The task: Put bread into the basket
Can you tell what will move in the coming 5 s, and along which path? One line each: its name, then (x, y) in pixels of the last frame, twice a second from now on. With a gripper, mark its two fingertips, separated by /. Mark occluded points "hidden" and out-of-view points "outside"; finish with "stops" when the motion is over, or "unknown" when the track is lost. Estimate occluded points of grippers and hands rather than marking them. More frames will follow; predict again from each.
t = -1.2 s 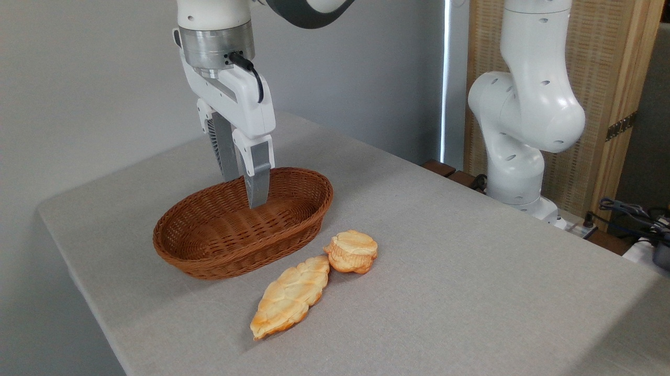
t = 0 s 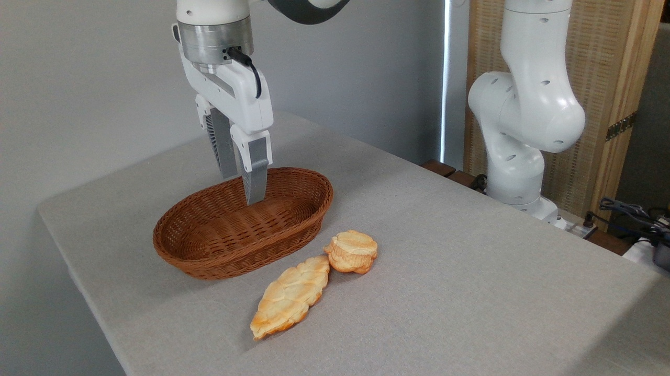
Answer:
round bread roll: (352, 252) (352, 252) (352, 252) (352, 252) (352, 252) (352, 251) (354, 250) (355, 247) (357, 248) (358, 247) (338, 231)
robot gripper: (254, 203)/(229, 178) (254, 203)/(229, 178) (255, 203)/(229, 178) (270, 211)/(241, 186) (297, 228)/(264, 202) (352, 264)/(318, 234) (372, 269)/(340, 241) (371, 267)/(341, 239) (367, 264)/(344, 241) (362, 257)/(344, 240) (343, 239)/(325, 222)

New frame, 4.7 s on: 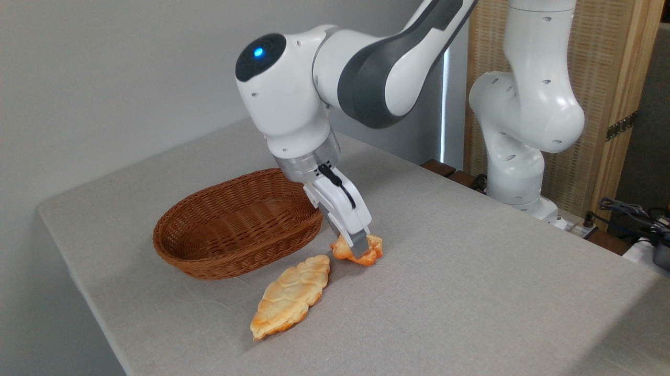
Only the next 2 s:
round bread roll: (357, 245) (326, 221) (274, 193) (254, 204) (250, 236)
robot gripper: (360, 255)/(342, 238) (331, 229)/(313, 212) (275, 199)/(260, 182) (258, 203)/(241, 184) (262, 207)/(237, 182)

